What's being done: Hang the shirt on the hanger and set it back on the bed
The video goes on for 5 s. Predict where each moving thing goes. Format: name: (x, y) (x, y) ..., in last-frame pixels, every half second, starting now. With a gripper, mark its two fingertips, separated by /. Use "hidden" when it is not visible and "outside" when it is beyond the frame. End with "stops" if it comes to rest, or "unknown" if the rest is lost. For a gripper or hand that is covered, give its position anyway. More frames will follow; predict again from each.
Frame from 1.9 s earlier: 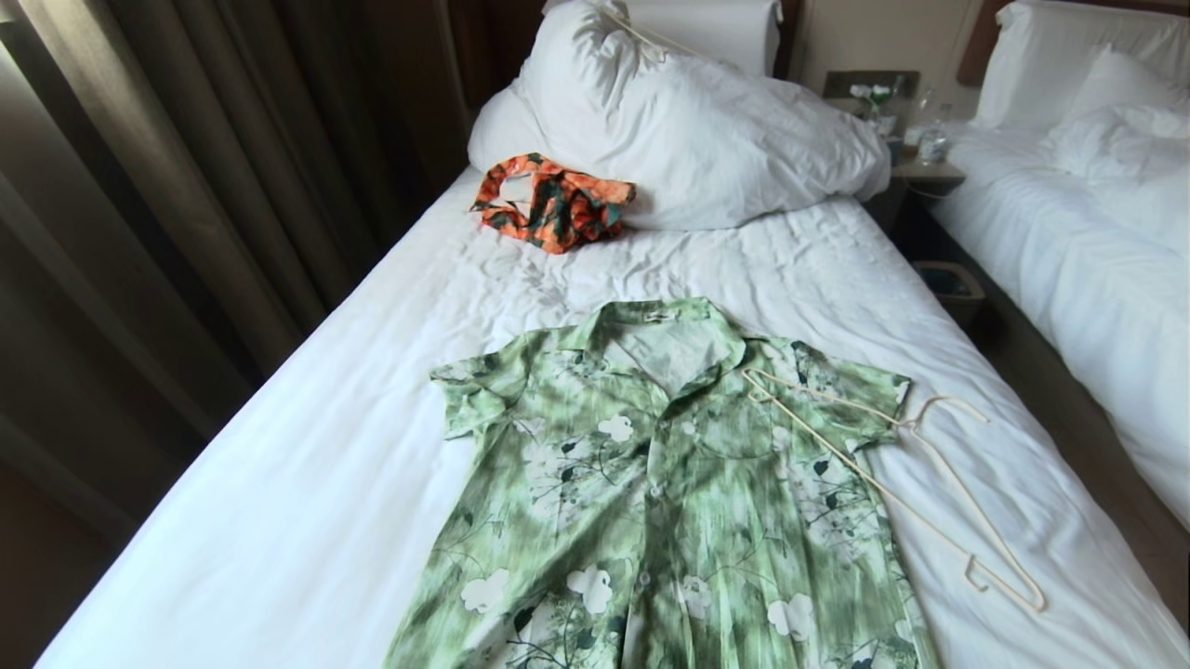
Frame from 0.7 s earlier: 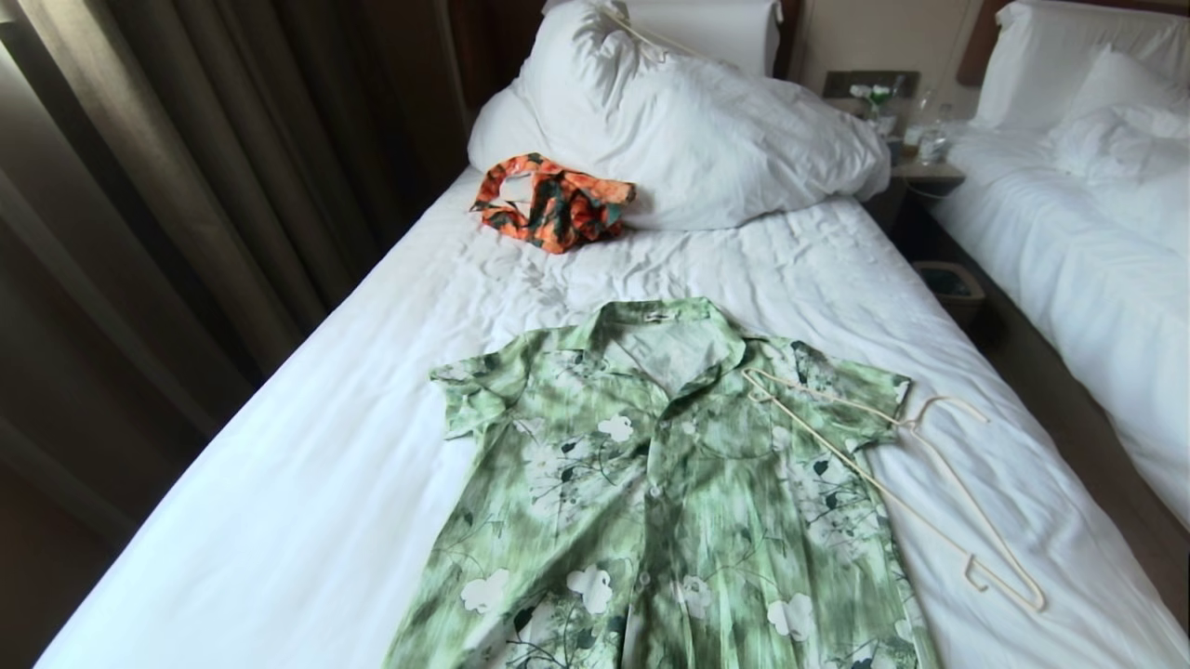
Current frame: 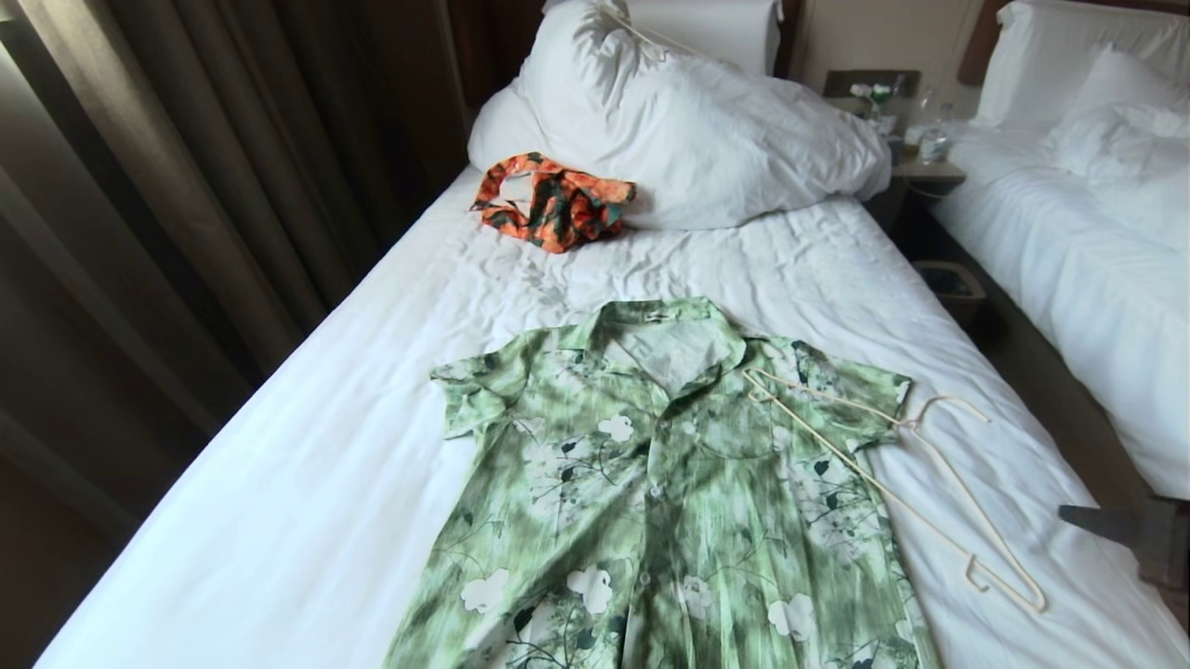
cream wire hanger: (909, 472) (909, 472) (909, 472) (909, 472) (909, 472) (909, 472) (909, 472) (908, 474) (906, 474) (909, 466) (925, 452)
robot's right gripper: (1040, 517)/(1041, 517) (966, 477)/(967, 478) (976, 482)/(991, 492) (947, 464)/(979, 502) (930, 470)/(955, 517) (924, 462)/(935, 510) (911, 463)/(917, 506) (892, 475)/(899, 506) (881, 472)/(888, 502) (887, 481)/(889, 490) (902, 474)/(902, 476)

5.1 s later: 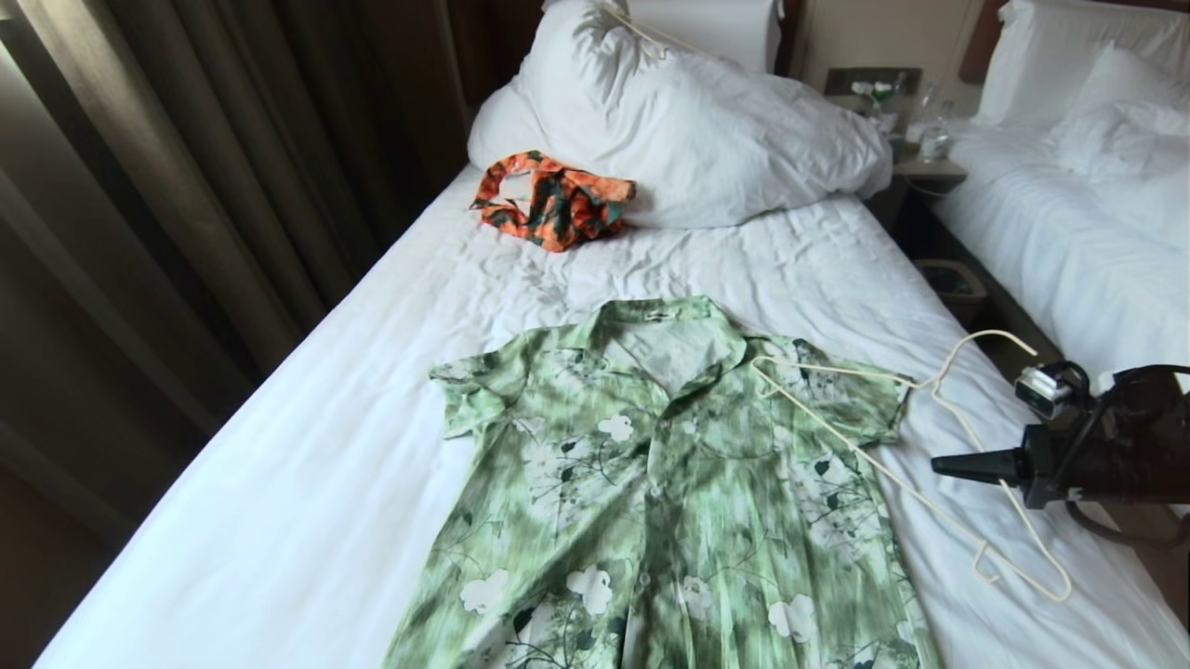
cream wire hanger: (930, 448) (971, 400) (984, 353) (952, 334) (892, 344) (867, 358) (869, 372) (900, 386) (952, 372) (976, 336) (989, 296)
robot's right gripper: (909, 467)/(909, 468) (953, 421)/(953, 422) (964, 390)/(964, 389) (933, 381)/(933, 380) (891, 403)/(891, 401) (821, 421)/(822, 419) (845, 445)/(844, 443) (918, 480)/(915, 476) (967, 455)/(965, 451) (977, 421)/(974, 418) (991, 366)/(988, 364)

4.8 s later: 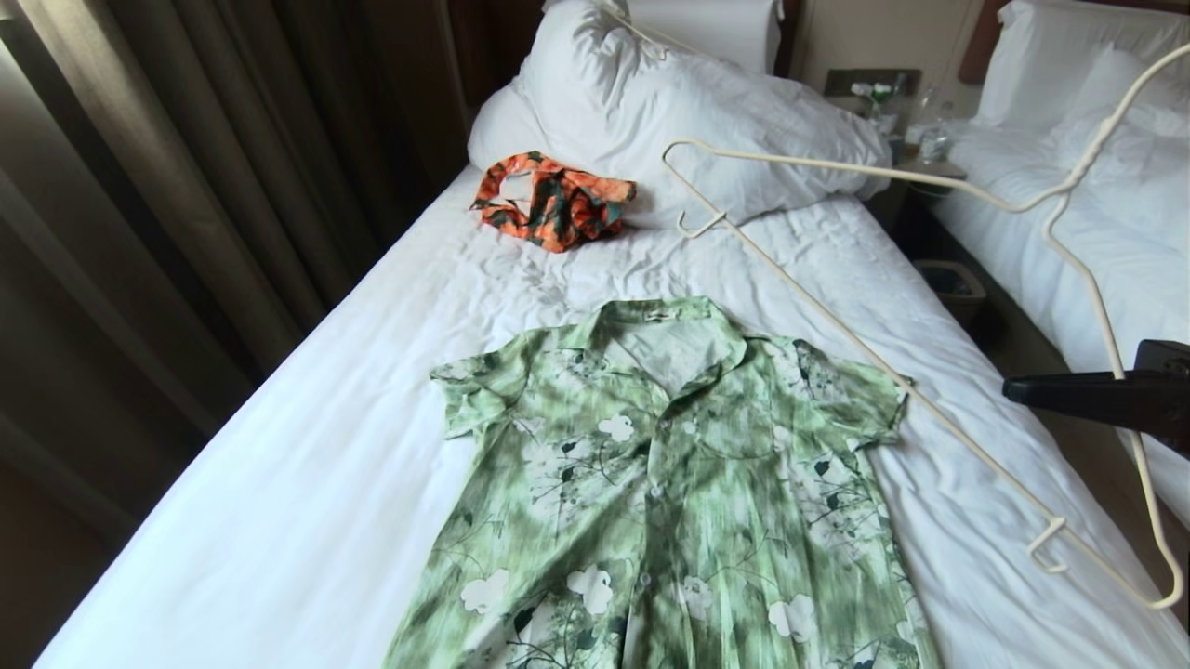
cream wire hanger: (987, 310) (991, 273) (996, 237) (1020, 202) (1049, 195) (1049, 203) (1047, 207) (1044, 211) (1041, 217) (1037, 222) (1036, 227)
robot's left gripper: outside (129, 639)/(131, 640) (394, 453)/(395, 454) (532, 378)/(533, 378) (568, 361)/(592, 361) (567, 347)/(610, 344) (569, 354)/(618, 350) (582, 352)/(633, 349) (587, 350)/(638, 348) (600, 346)/(625, 346) (605, 339)/(605, 339)
robot's right gripper: (985, 390)/(982, 388) (995, 345)/(992, 343) (991, 309)/(989, 309) (983, 261)/(984, 261) (1009, 255)/(1010, 255) (1008, 262)/(1009, 263) (1006, 264)/(1007, 264) (1004, 266)/(1006, 266) (999, 271)/(1000, 271) stops

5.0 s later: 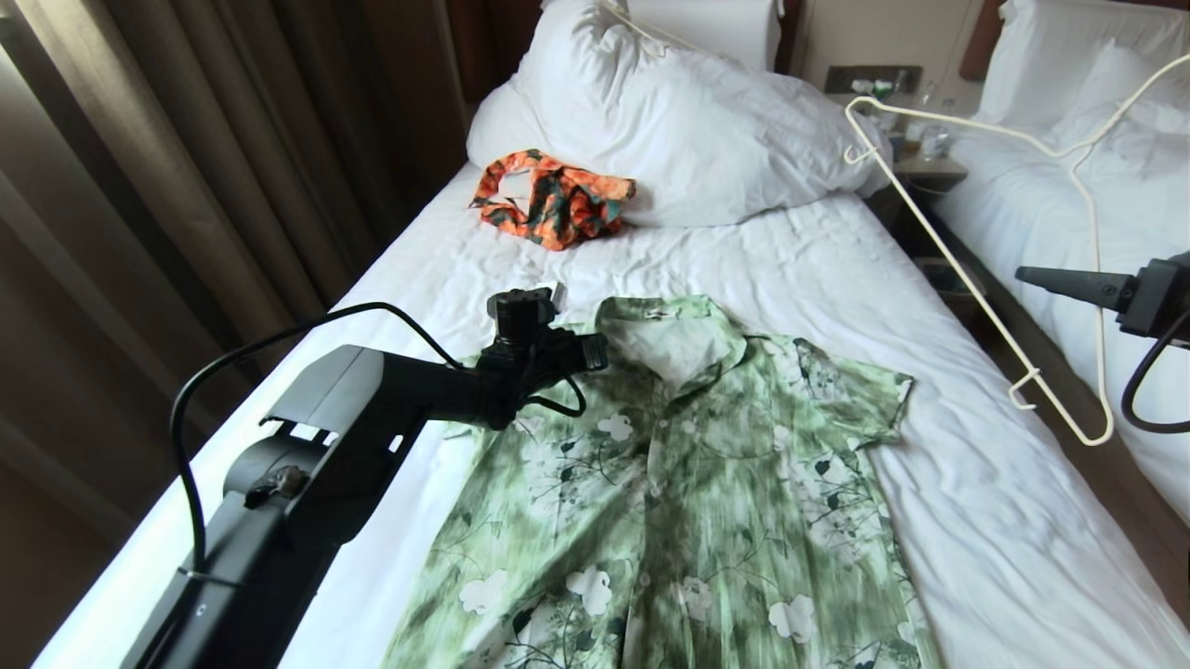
green floral shirt: (666, 498) (664, 495) (657, 493) (653, 492) (650, 494) (648, 494) (647, 493) (644, 492) (642, 496) (640, 493) (636, 487)
cream wire hanger: (1036, 227) (1009, 236) (953, 257) (910, 275) (896, 307) (890, 343) (853, 358) (809, 367) (794, 359) (787, 362) (775, 372)
robot's left gripper: (605, 339)/(605, 339) (583, 316)/(584, 316) (554, 289)/(555, 289) (543, 281)/(544, 281) (530, 288)/(531, 288) (519, 283)/(520, 283) (535, 273)/(536, 273) (537, 258)/(538, 258) (543, 269)/(544, 269) (538, 253)/(539, 253) (534, 229)/(535, 228)
robot's right gripper: (993, 277)/(994, 277) (972, 286)/(973, 286) (928, 307)/(929, 307) (884, 322)/(885, 322) (872, 348)/(873, 348) (889, 388)/(889, 386) (857, 407)/(857, 405) (811, 418)/(811, 416) (798, 407)/(798, 405) (793, 410)/(794, 408) (789, 417)/(790, 415)

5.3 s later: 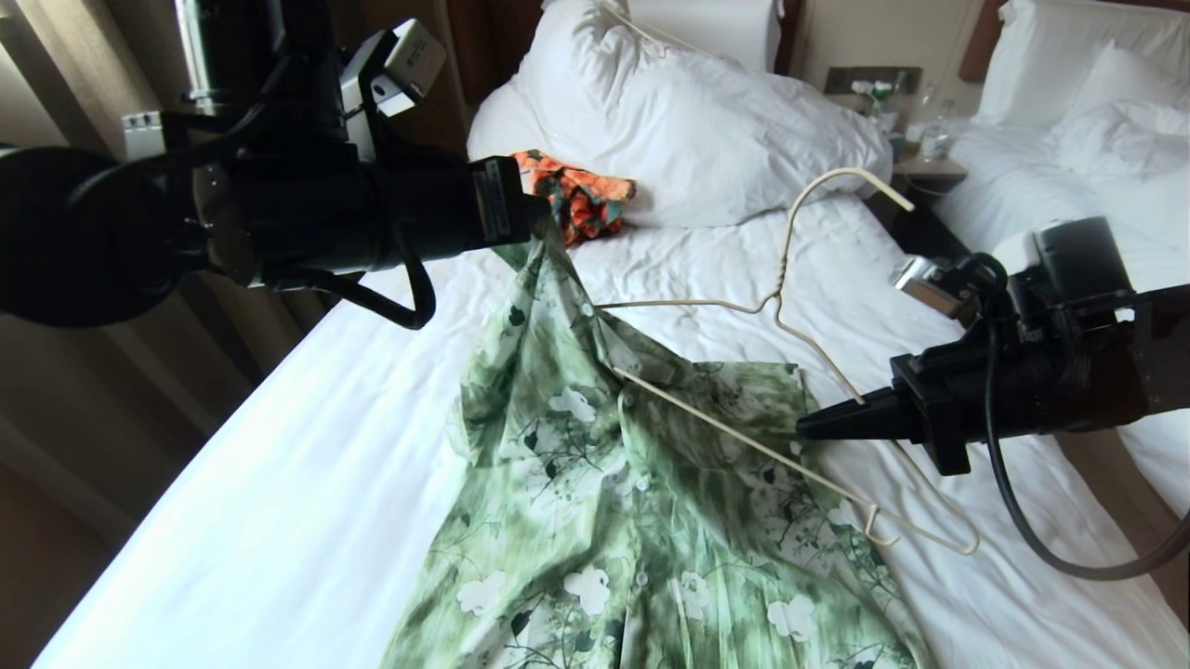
green floral shirt: (634, 483) (627, 471) (615, 460) (616, 462) (626, 470) (630, 470) (608, 461) (577, 459) (546, 461) (516, 464) (498, 474)
cream wire hanger: (766, 379) (768, 363) (768, 349) (760, 348) (750, 352) (726, 352) (693, 334) (656, 327) (618, 330) (580, 333) (556, 348)
robot's left gripper: (547, 210)/(548, 210) (629, 199)/(630, 199) (750, 194)/(752, 195) (822, 224)/(825, 225) (870, 319)/(873, 320) (871, 359)/(921, 391) (825, 352)/(986, 468) (668, 274)/(848, 398) (332, 115)/(439, 159) (311, 132)/(316, 134) (319, 147)/(358, 176)
robot's right gripper: (777, 432)/(777, 430) (780, 425)/(780, 423) (796, 414)/(795, 410) (797, 427)/(795, 422) (780, 451)/(778, 445) (769, 448)/(767, 443) (770, 396)/(768, 391) (754, 376)/(752, 371) (739, 387)/(738, 382) (661, 426)/(661, 420) (638, 450)/(638, 444)

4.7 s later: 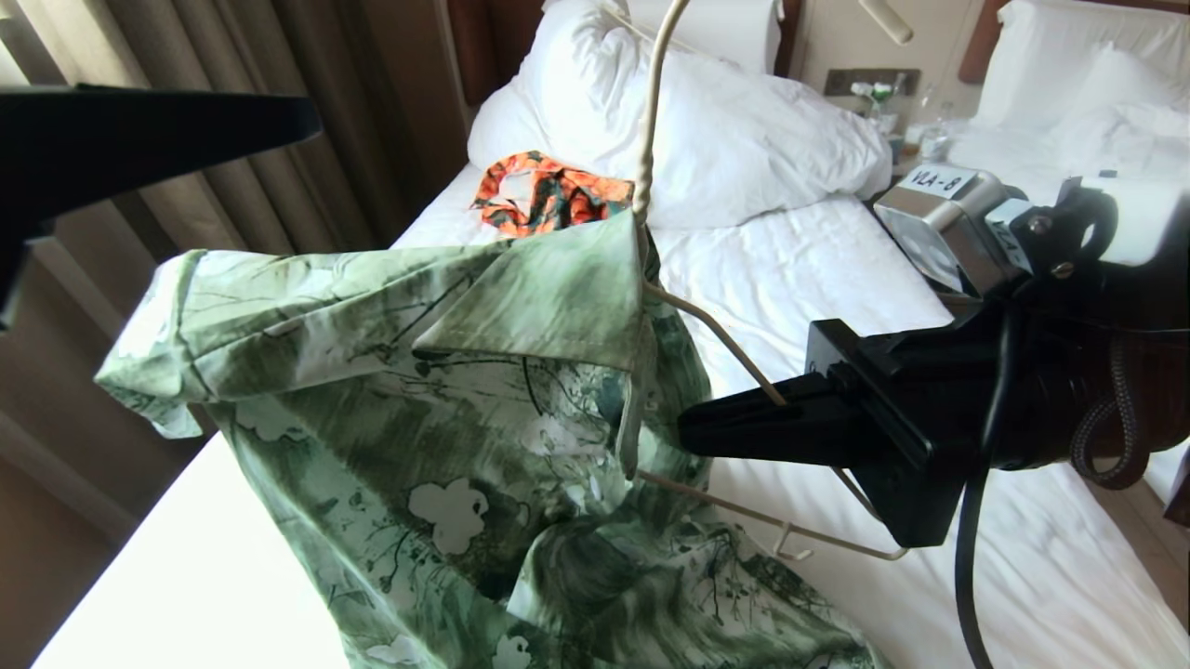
green floral shirt: (506, 465) (494, 479) (491, 487) (500, 490) (504, 498) (504, 507) (486, 522) (445, 544) (435, 531) (432, 511) (418, 476)
cream wire hanger: (567, 334) (550, 355) (542, 368) (550, 371) (558, 379) (558, 393) (549, 408) (538, 421) (509, 384) (476, 334) (456, 292)
robot's left gripper: (304, 121)/(305, 121) (362, 182)/(422, 238) (479, 267)/(579, 374) (497, 216)/(621, 322) (513, 247)/(635, 377) (545, 280)/(643, 393) (585, 331)/(609, 359) (581, 322)/(599, 343) (556, 298)/(572, 316) (498, 254)/(506, 262) (479, 202)/(488, 208)
robot's right gripper: (654, 437)/(653, 431) (632, 457)/(631, 451) (632, 469)/(631, 463) (640, 483)/(639, 476) (648, 491)/(646, 483) (653, 499)/(652, 492) (659, 483)/(657, 476) (672, 448)/(669, 425) (716, 480)/(703, 409) (877, 242)/(852, 274) (842, 368)/(842, 368)

